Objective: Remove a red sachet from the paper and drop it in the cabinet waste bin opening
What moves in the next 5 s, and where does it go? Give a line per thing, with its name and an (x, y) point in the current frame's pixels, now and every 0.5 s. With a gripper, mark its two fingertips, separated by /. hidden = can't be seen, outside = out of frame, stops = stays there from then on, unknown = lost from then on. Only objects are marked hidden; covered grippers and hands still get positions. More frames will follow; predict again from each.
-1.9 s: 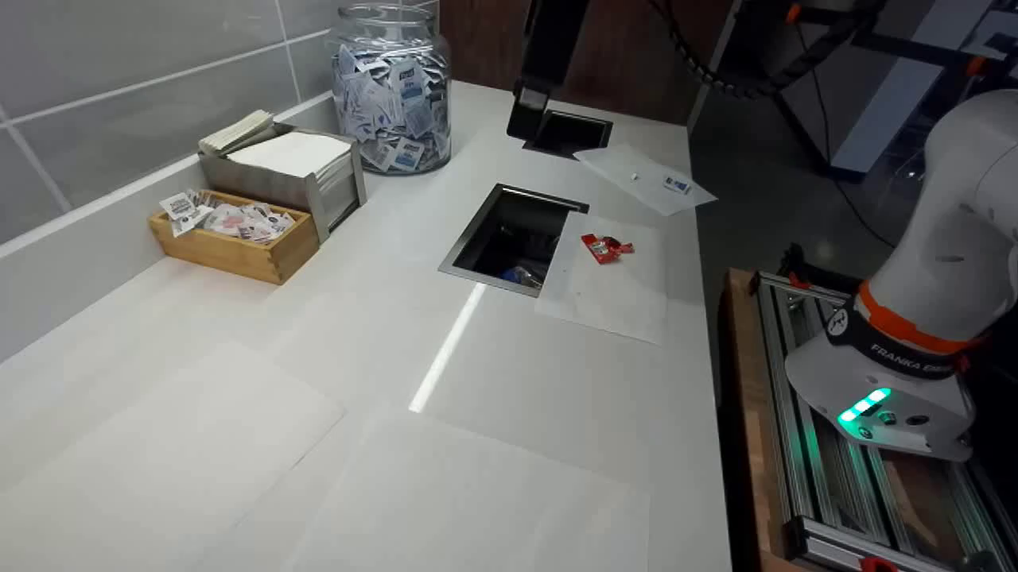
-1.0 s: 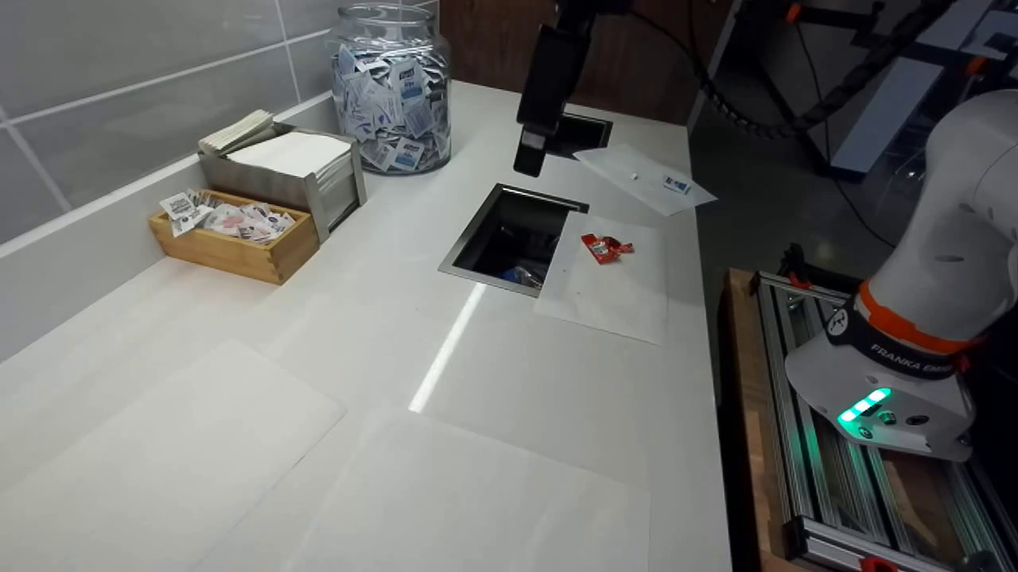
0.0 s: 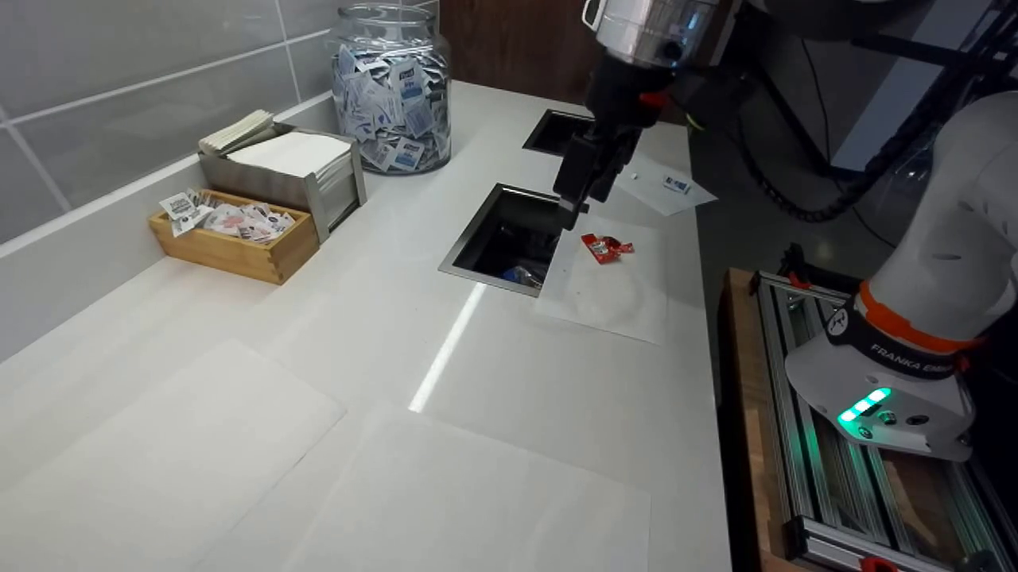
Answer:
gripper: (595, 199)/(565, 225) (613, 203)/(570, 212) (635, 215)/(584, 219) (645, 227)/(594, 233) (651, 233)/(602, 242) (653, 239)/(606, 250) (640, 239)/(594, 248) (629, 242)/(587, 251) (628, 242)/(583, 252) (624, 249)/(582, 256) (620, 253)/(586, 259)

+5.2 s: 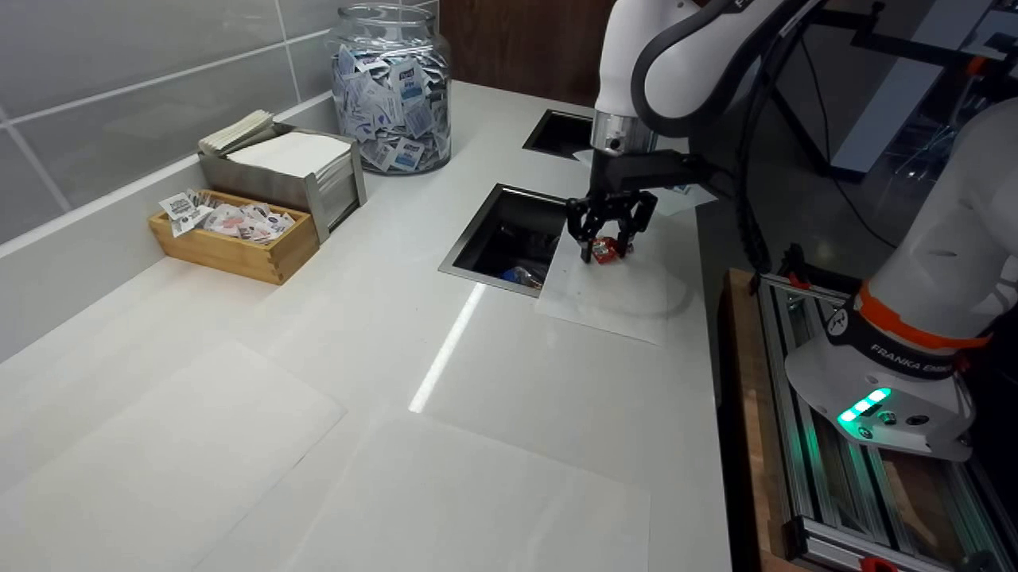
red sachet: (600, 249) (600, 249) (598, 249) (598, 249) (597, 248) (596, 248) (594, 246) (593, 245) (593, 244) (595, 243) (587, 225)
gripper: (618, 255)/(587, 260) (616, 255)/(587, 260) (613, 255)/(587, 260) (606, 256)/(589, 259) (609, 255)/(587, 259) (605, 256)/(590, 259) (608, 254)/(586, 258) (603, 253)/(589, 255) (598, 254)/(594, 254) (596, 253)/(595, 253) (591, 231)/(590, 231)

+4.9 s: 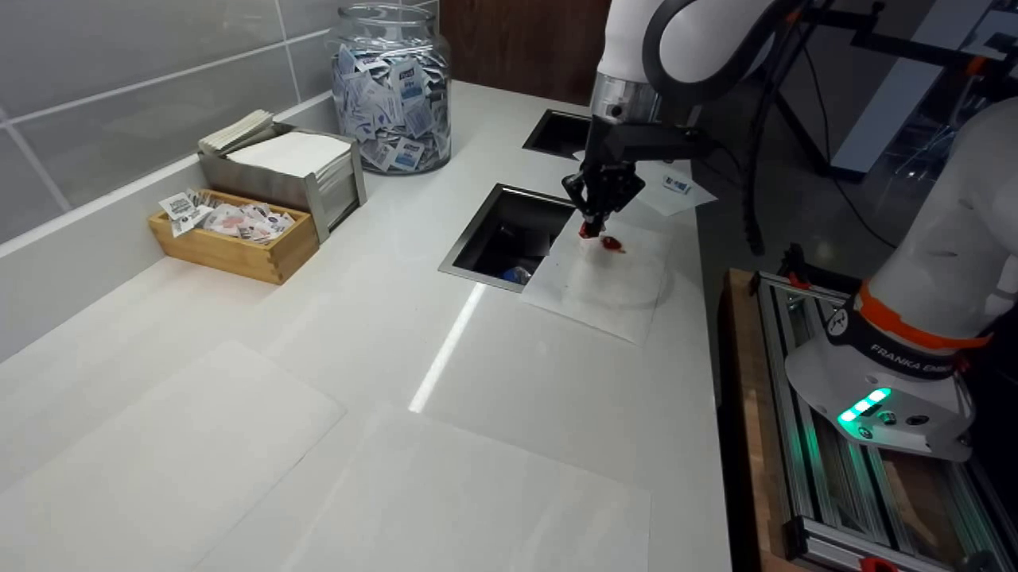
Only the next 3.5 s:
red sachet: (589, 229) (577, 204) (565, 195) (555, 193) (544, 191) hidden hidden hidden
gripper: (592, 235)/(591, 235) (581, 209)/(580, 210) (571, 182)/(570, 182) (554, 182)/(553, 182) (549, 194)/(549, 194) (549, 197)/(546, 199) (548, 195)/(544, 198) (557, 184)/(536, 198)

